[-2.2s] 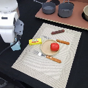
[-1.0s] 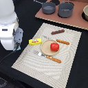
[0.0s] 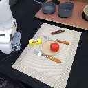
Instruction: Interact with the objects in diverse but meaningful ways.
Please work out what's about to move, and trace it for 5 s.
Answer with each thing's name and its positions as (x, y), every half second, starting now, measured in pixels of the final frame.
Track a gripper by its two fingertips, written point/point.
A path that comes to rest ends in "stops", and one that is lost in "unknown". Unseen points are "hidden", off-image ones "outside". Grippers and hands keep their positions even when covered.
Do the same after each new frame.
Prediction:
light blue milk carton: (15, 45) (15, 45) (13, 47) (20, 49) (25, 52) (31, 56) (37, 59) (40, 61) (42, 63) stops
gripper: (12, 46)/(14, 37) (11, 45)/(13, 39) (8, 46)/(10, 39) (14, 47)/(16, 40) (20, 49)/(22, 41) (25, 55)/(28, 46) (31, 59)/(35, 51) (35, 61)/(41, 54) (37, 63)/(43, 56) (37, 63)/(49, 54) (40, 53)/(54, 43)

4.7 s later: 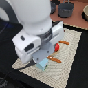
gripper: (37, 60)/(50, 51) (46, 49)/(58, 39) (56, 43)/(62, 32) (59, 41)/(62, 30) (58, 42)/(62, 32) (57, 44)/(60, 34) (55, 47)/(58, 37) (53, 50)/(57, 40) (53, 50)/(57, 40) (53, 50)/(57, 40) (55, 48)/(57, 42)

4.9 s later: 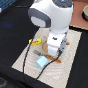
gripper: (55, 48)/(57, 42) (56, 47)/(58, 41) (56, 40)/(57, 34) (51, 39)/(51, 32) (43, 43)/(43, 36) (31, 52)/(33, 44) (27, 57)/(30, 49) (29, 60)/(31, 52) (27, 62)/(30, 55) (26, 66)/(30, 53) (24, 66)/(29, 52)

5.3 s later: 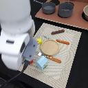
brown sausage: (58, 32) (58, 32) (58, 32) (58, 32) (58, 32) (58, 32) (58, 32) (59, 31) (62, 27) (65, 22) (68, 19)
gripper: (23, 60)/(28, 46) (36, 43)/(37, 31) (51, 30)/(49, 20) (60, 22)/(56, 13) (64, 21)/(58, 14) (65, 26)/(59, 19) (66, 30)/(60, 23) (64, 32)/(62, 28) (65, 30)/(64, 29) (71, 21)/(70, 19) (76, 14)/(74, 12)

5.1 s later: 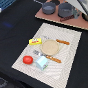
brown sausage: (68, 18) (65, 25) (59, 33) (55, 40) (54, 42) (53, 44) (51, 46) stops
gripper: (76, 14)/(74, 13) (74, 21)/(72, 20) (68, 31)/(67, 29) (63, 38)/(62, 36) (61, 39)/(60, 37) (59, 42)/(58, 40) (61, 44)/(57, 39) (65, 38)/(58, 29) (61, 34)/(53, 25) (54, 39)/(48, 29) (47, 44)/(43, 33)

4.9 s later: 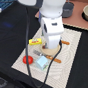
gripper: (48, 44)/(44, 33) (44, 45)/(40, 34) (41, 45)/(38, 35) (40, 45)/(37, 34) (39, 41)/(37, 31) (38, 40)/(38, 31) (36, 41)/(38, 32) (36, 42)/(38, 33) (35, 44)/(38, 35) (35, 42)/(37, 38) (36, 42)/(37, 38)

